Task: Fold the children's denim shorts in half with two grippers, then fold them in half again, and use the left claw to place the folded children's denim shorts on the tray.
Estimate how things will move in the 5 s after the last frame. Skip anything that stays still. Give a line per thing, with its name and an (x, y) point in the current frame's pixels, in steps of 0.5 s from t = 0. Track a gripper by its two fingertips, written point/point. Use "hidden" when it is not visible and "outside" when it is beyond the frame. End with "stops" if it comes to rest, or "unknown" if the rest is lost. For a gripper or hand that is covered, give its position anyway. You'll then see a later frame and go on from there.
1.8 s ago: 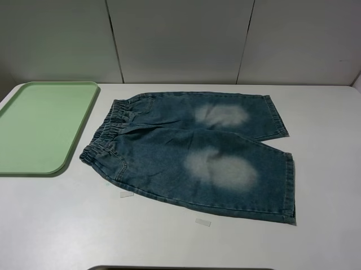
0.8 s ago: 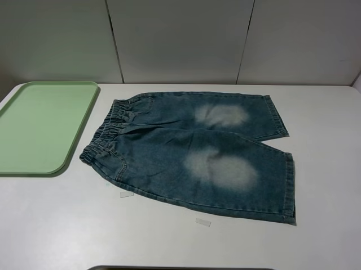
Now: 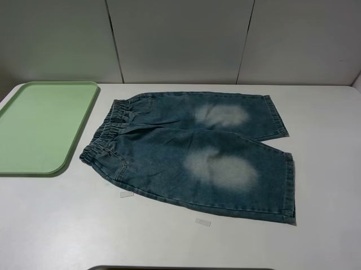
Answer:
left gripper: outside outside outside outside (24, 179)/(7, 108) (37, 186)/(23, 109) (50, 186)/(39, 107) (54, 189)/(48, 113) (62, 193)/(65, 129) (83, 185)/(88, 140) (96, 169)/(98, 148)
right gripper: outside outside outside (333, 175)/(345, 129) (301, 209)/(313, 145) (284, 224)/(285, 159) (272, 232)/(266, 169) (273, 229)/(268, 169) (275, 225)/(272, 169) (276, 224)/(272, 169) (274, 218)/(271, 180)

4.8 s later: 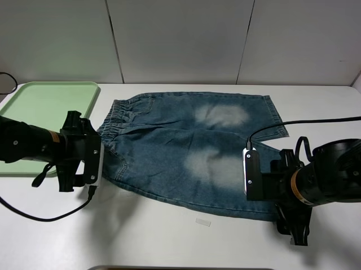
children's denim shorts: (195, 151) (194, 150) (194, 148) (194, 147) (198, 148) (194, 145) (193, 130) (194, 126) (194, 125) (191, 119) (188, 114)
left gripper: (95, 177)/(97, 141) (97, 162)/(98, 153) (99, 156)/(99, 152) (105, 151)/(105, 147) (115, 157)/(115, 153) (109, 160)/(109, 156) (105, 151)/(104, 147) (105, 135)/(103, 131) (105, 119)/(104, 115) (104, 108)/(103, 104) (103, 98)/(102, 94)
right gripper: (275, 224)/(271, 170) (272, 212)/(270, 189) (271, 202)/(270, 197) (271, 202)/(270, 197) (276, 198)/(275, 193) (279, 174)/(279, 169) (289, 121)/(290, 116) (279, 107)/(279, 102) (264, 101)/(264, 96) (260, 95)/(259, 90) (257, 89)/(257, 84)

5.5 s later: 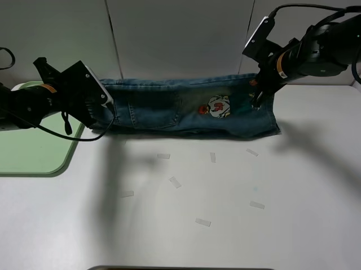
children's denim shorts: (184, 108) (179, 113) stops
left gripper: (102, 89)/(100, 85) (106, 98)/(101, 86) (101, 86)/(97, 72) (95, 76)/(92, 60) (98, 106)/(95, 89) (91, 130)/(103, 116) (101, 118)/(108, 106) (110, 106)/(112, 100) (105, 111)/(109, 102) (99, 103)/(106, 90) (92, 74)/(106, 60)
right gripper: (255, 83)/(254, 78) (246, 100)/(244, 86) (246, 82)/(239, 72) (248, 76)/(240, 66) (253, 77)/(244, 68) (258, 81)/(249, 73) (258, 83)/(249, 75) (258, 82)/(249, 74) (258, 82)/(248, 74) (259, 80)/(249, 72) (261, 76)/(252, 68)

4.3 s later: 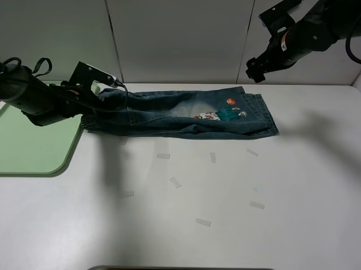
left gripper: (102, 115)/(106, 103) (94, 81)/(106, 67) outside outside outside outside outside outside outside outside outside

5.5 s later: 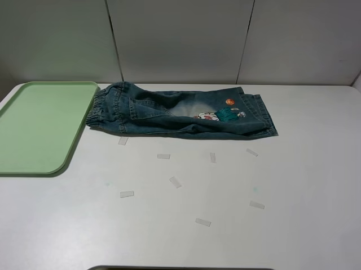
children's denim shorts: (179, 113) (179, 113) (179, 113) (179, 113) (179, 113) (179, 113) (179, 113) (179, 113) (181, 113) (183, 114) (198, 117)
right gripper: outside outside outside outside (296, 80)/(261, 76) (282, 101)/(251, 98) (276, 110)/(246, 106) (274, 114)/(244, 109) (267, 115)/(245, 112) (259, 118)/(247, 115) (264, 122)/(261, 118)

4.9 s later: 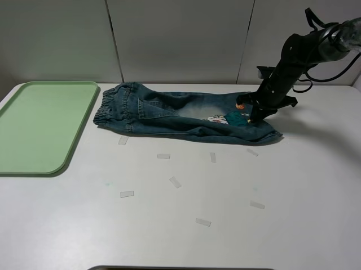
children's denim shorts: (186, 115) (228, 118) (235, 117) (212, 116) (202, 113) (198, 114) stops
right gripper: (252, 120)/(248, 117) (289, 112)/(286, 108) (275, 96)/(272, 93) (220, 93)/(217, 90) (185, 87)/(181, 86) (177, 81)/(161, 80) (197, 75)/(161, 77) (261, 83)/(222, 89) outside outside outside

